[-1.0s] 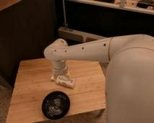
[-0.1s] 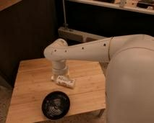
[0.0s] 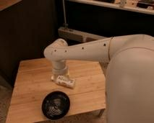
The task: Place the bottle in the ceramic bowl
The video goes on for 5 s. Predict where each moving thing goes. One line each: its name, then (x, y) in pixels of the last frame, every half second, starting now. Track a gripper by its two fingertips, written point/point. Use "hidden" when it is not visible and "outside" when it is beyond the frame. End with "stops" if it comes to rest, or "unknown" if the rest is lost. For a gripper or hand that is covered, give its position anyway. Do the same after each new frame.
robot's right gripper: (54, 79)/(69, 78) (54, 79)/(69, 78) (54, 79)/(69, 78) (55, 79)/(70, 74) (59, 76)/(71, 69) (60, 77)/(71, 70) (60, 78)/(70, 70) (59, 77)/(68, 69) (58, 78)/(67, 71) (55, 82)/(64, 75) (56, 85)/(64, 79)

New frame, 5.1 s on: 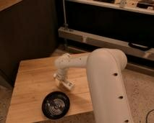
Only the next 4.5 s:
white plastic bottle: (64, 83) (64, 84) (60, 81) (57, 80) (59, 86) (62, 92) (60, 93) (59, 95) (59, 95) (58, 100)
robot's right gripper: (56, 85)/(64, 79) (60, 82)/(61, 81) (57, 79)/(58, 78) (53, 76)/(53, 75) (55, 81)/(56, 80) (59, 89)/(59, 88) (56, 90)/(57, 89) (50, 95)/(59, 87) (50, 96)/(60, 88) (51, 93)/(59, 88)

